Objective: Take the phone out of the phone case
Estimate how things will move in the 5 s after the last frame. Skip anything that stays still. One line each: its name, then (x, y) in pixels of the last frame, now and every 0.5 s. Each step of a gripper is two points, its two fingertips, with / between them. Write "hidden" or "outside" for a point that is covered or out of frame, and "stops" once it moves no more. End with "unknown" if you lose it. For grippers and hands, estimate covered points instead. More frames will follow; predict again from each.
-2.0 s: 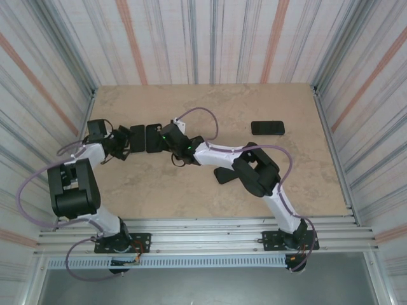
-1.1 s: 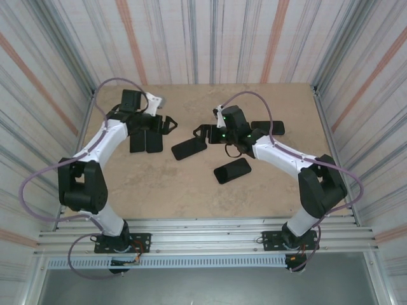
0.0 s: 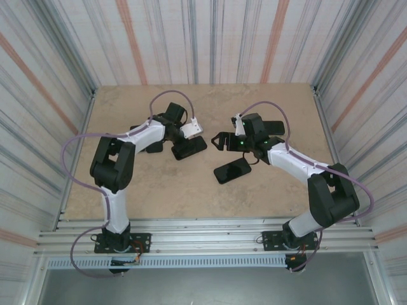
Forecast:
black phone in dark case: (189, 148) (189, 148) (189, 148) (189, 148) (189, 148) (191, 146) (198, 144) (200, 145) (206, 137) (206, 132) (207, 126)
robot's left gripper: (185, 136)/(194, 152) (187, 138)/(195, 154) (187, 140)/(194, 154) (188, 141)/(195, 154) (188, 141)/(193, 154) (192, 136)/(196, 151) (199, 135)/(202, 151) (200, 136)/(203, 152) (197, 122)/(208, 140) (188, 133)/(205, 128) (194, 138)/(203, 126)
robot's right gripper: (212, 141)/(230, 142) (214, 142)/(230, 143) (214, 142)/(231, 144) (214, 141)/(231, 143) (216, 140)/(232, 143) (216, 138)/(228, 144) (208, 140)/(214, 144) (206, 138)/(207, 138) (211, 133)/(212, 134) (214, 128)/(215, 129) (218, 124)/(218, 125)

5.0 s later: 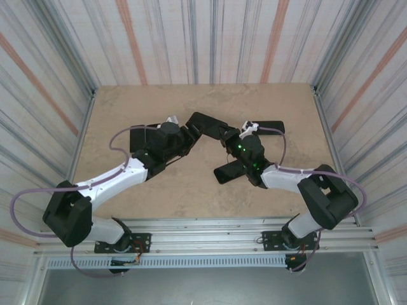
black phone in dark case: (207, 126) (208, 125) (207, 124) (206, 124) (201, 120) (200, 118) (199, 116) (200, 114) (199, 114) (205, 105) (204, 104)
robot's left gripper: (194, 138)/(203, 126) (206, 126)/(209, 116) (209, 122)/(210, 116) (209, 118)/(209, 116) (201, 115)/(201, 114) (202, 112)/(202, 111) (202, 112)/(202, 111) (202, 109)/(202, 108) (202, 109)/(202, 108) (211, 99)/(211, 98) (206, 100)/(206, 98)
robot's right gripper: (218, 124)/(218, 125) (218, 124)/(218, 125) (219, 125)/(219, 126) (219, 123)/(219, 125) (220, 127)/(221, 132) (212, 134)/(214, 138) (208, 133)/(209, 135) (208, 131)/(208, 132) (207, 132)/(207, 132) (210, 149)/(210, 149) (213, 136)/(216, 137)

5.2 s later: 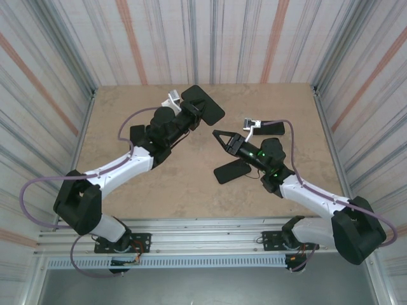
black phone in dark case: (203, 105) (205, 106) (209, 105) (213, 103) (214, 102) (214, 103) (214, 102) (213, 100) (213, 102) (213, 102) (215, 98)
robot's right gripper: (214, 132)/(216, 134) (211, 123)/(212, 125) (212, 122)/(212, 123) (215, 120)/(215, 121) (216, 120)/(216, 121) (217, 125)/(218, 128) (224, 123)/(224, 125) (225, 120)/(225, 122) (224, 121)/(224, 122) (221, 134)/(221, 134) (221, 131)/(223, 132)

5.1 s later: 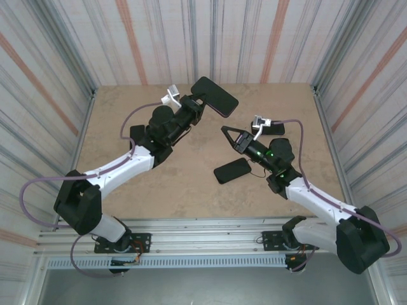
black phone in dark case: (215, 97) (215, 98) (216, 99) (216, 101) (215, 102) (214, 96) (213, 96) (215, 116) (212, 125) (211, 127) (210, 129)
robot's left gripper: (207, 93)/(207, 92) (207, 94)/(207, 93) (208, 95)/(208, 94) (209, 97)/(209, 95) (209, 101)/(209, 99) (213, 97)/(214, 96) (208, 86)/(208, 86) (212, 111)/(212, 113) (210, 120)/(210, 121) stops
robot's right gripper: (223, 128)/(224, 129) (225, 122)/(227, 123) (223, 120)/(224, 121) (224, 120)/(224, 120) (224, 124)/(225, 124) (229, 127)/(230, 128) (237, 131)/(241, 129) (232, 143)/(234, 137) (220, 150)/(221, 142) (219, 149)/(219, 144) (217, 151)/(217, 148)

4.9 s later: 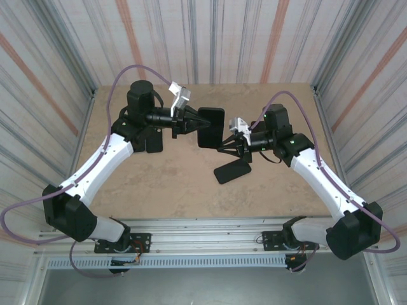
black phone in dark case: (211, 128) (209, 130) (207, 131) (207, 128) (208, 121) (210, 114) (210, 110) (211, 108) (213, 105) (211, 102) (207, 104)
robot's left gripper: (209, 122)/(209, 124) (208, 124)/(207, 126) (206, 124)/(206, 126) (207, 126)/(207, 127) (204, 107)/(204, 107) (208, 104)/(208, 104) (207, 102)/(207, 102) (208, 100)/(208, 99) (208, 98)/(208, 97) (203, 96)/(203, 95) (201, 99)/(201, 96)
robot's right gripper: (218, 151)/(218, 148) (214, 153)/(214, 151) (213, 149)/(213, 147) (212, 142)/(213, 136) (224, 138)/(229, 128) (226, 130)/(231, 123) (228, 129)/(232, 123) (225, 129)/(229, 124) (223, 116)/(225, 117) (222, 112)/(222, 113) (219, 112)/(219, 113)

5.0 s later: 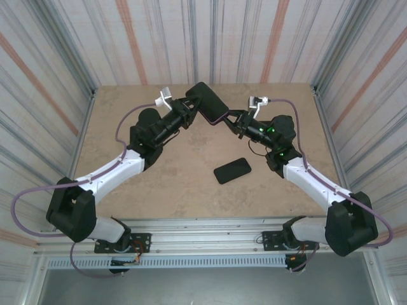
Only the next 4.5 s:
black phone in dark case: (207, 104) (214, 104) (215, 101) (216, 98) (216, 96) (216, 95) (216, 93) (216, 93) (218, 95) (222, 93)
robot's left gripper: (201, 99)/(201, 96) (202, 107)/(203, 99) (214, 123)/(216, 112) (219, 119)/(219, 109) (218, 118)/(218, 108) (217, 116)/(216, 106) (219, 116)/(219, 109) (215, 112)/(215, 106) (217, 112)/(216, 106) (222, 104)/(221, 101)
robot's right gripper: (219, 112)/(219, 112) (224, 111)/(224, 112) (229, 105)/(229, 105) (221, 109)/(221, 110) (220, 108)/(221, 108) (220, 105)/(221, 106) (221, 105)/(221, 105) (220, 105)/(221, 106) (221, 106)/(222, 107) (225, 105)/(226, 106)

